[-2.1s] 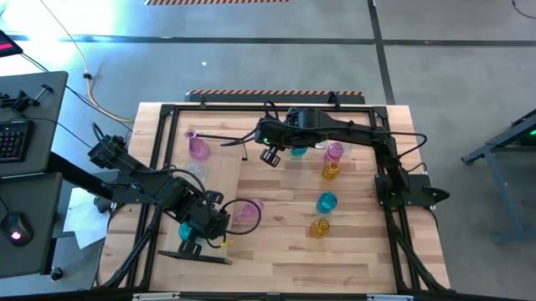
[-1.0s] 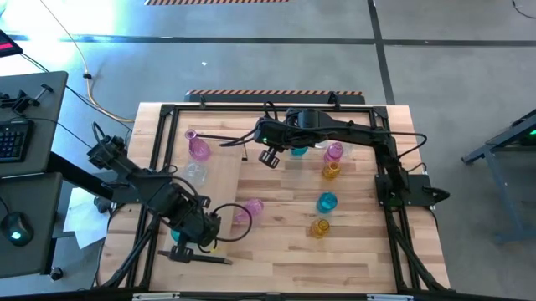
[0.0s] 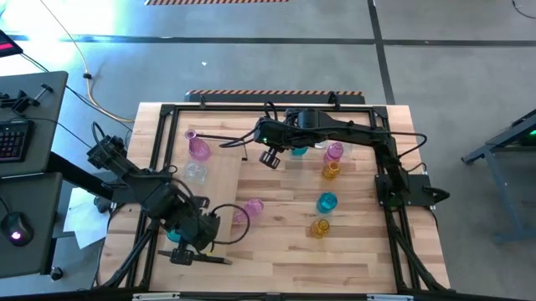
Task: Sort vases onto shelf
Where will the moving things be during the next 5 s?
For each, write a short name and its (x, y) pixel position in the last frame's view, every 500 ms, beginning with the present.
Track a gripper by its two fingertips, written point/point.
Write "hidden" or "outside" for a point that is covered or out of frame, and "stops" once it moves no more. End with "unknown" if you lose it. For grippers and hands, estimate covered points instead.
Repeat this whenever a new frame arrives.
robot's left gripper: (203, 237)/(203, 237) (238, 178)/(238, 178) (243, 113)/(243, 113) (238, 103)/(238, 103) (237, 99)/(237, 99) (241, 105)/(241, 105) (224, 93)/(224, 93) (208, 92)/(208, 92) (197, 87)/(197, 87) (194, 88)/(195, 88) (192, 94)/(192, 94)
robot's right gripper: (273, 139)/(273, 139) (297, 107)/(297, 107) (328, 77)/(328, 77) (318, 89)/(318, 89) (314, 94)/(314, 94) (314, 94)/(314, 94) (296, 71)/(296, 71) (297, 88)/(297, 88) (279, 134)/(279, 134) (253, 145)/(253, 145) (238, 174)/(238, 174)

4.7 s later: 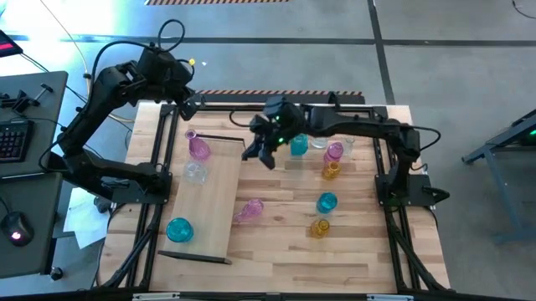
pink glass vase: (250, 211) (250, 211) (250, 211) (250, 211) (249, 211) (249, 213) (249, 218) (251, 222) stops
robot's left gripper: (193, 93)/(193, 93) (190, 95)/(190, 95) (184, 94)/(184, 94) stops
robot's right gripper: (242, 157)/(242, 157) (238, 196)/(238, 196) (240, 212)/(240, 212) (251, 208)/(251, 208) (249, 208)/(248, 205) (253, 216)/(251, 201) (253, 220)/(251, 205) (250, 219)/(251, 204) (240, 219)/(244, 206) stops

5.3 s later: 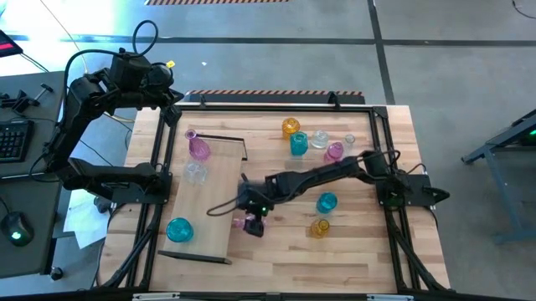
pink glass vase: (251, 223) (254, 224) (256, 224) (259, 225) (264, 226) (267, 224) (267, 216) (258, 197) (242, 170) (230, 151) (227, 148)
robot's left gripper: (183, 97)/(183, 97) (183, 97)/(183, 97) (182, 98)/(182, 98) (182, 98)/(182, 98) (182, 98)/(182, 98) (182, 98)/(182, 98) (182, 98)/(182, 98) (178, 98)/(178, 98) (168, 99)/(168, 99) (141, 103)/(141, 103) (142, 108)/(142, 108)
robot's right gripper: (244, 228)/(246, 213) (248, 231)/(250, 215) (253, 236)/(255, 221) (255, 234)/(257, 224) (258, 233)/(258, 228) (258, 231)/(259, 227) (254, 219)/(255, 215) (245, 196)/(246, 192) (219, 162)/(221, 158) (208, 140)/(211, 136) (211, 137)/(214, 134)

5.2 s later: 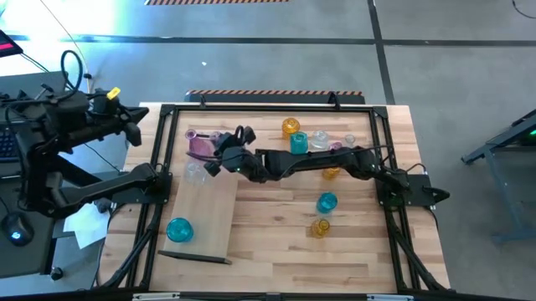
pink glass vase: (225, 146) (250, 135) (235, 139) (230, 140) (229, 140) (228, 145) stops
robot's right gripper: (213, 138)/(217, 135) (244, 125)/(248, 122) (225, 130)/(230, 127) (221, 131)/(224, 128) (221, 131)/(224, 128) (220, 137)/(223, 133) (220, 140)/(223, 136) (217, 142)/(219, 138) (217, 139)/(220, 135) (215, 143)/(219, 137) (214, 144)/(219, 136)

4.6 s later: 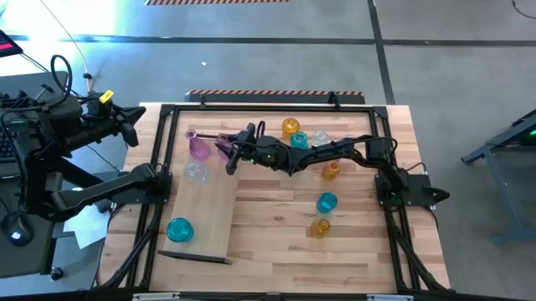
robot's right gripper: (215, 144)/(219, 137) (214, 143)/(218, 136) (213, 147)/(218, 140) (213, 151)/(216, 144) (212, 153)/(217, 142) (209, 150)/(214, 139) (213, 139)/(219, 127) (224, 141)/(225, 139) (233, 148)/(233, 148) (233, 154)/(233, 154) (232, 154)/(232, 154)

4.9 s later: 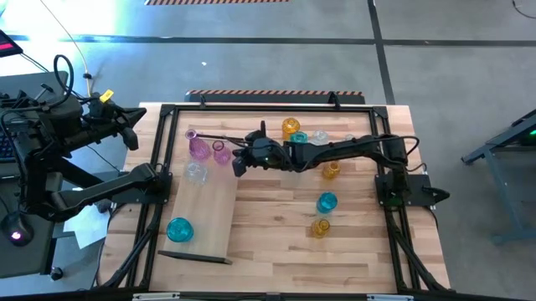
robot's right gripper: (233, 153)/(233, 153) (229, 154)/(229, 154) (227, 155)/(227, 155) (226, 156)/(226, 156) (227, 153)/(227, 153) (233, 140)/(233, 140) (223, 127)/(223, 127) (227, 142)/(227, 142) (224, 158)/(224, 158) (220, 156)/(220, 156) (220, 155)/(220, 155)

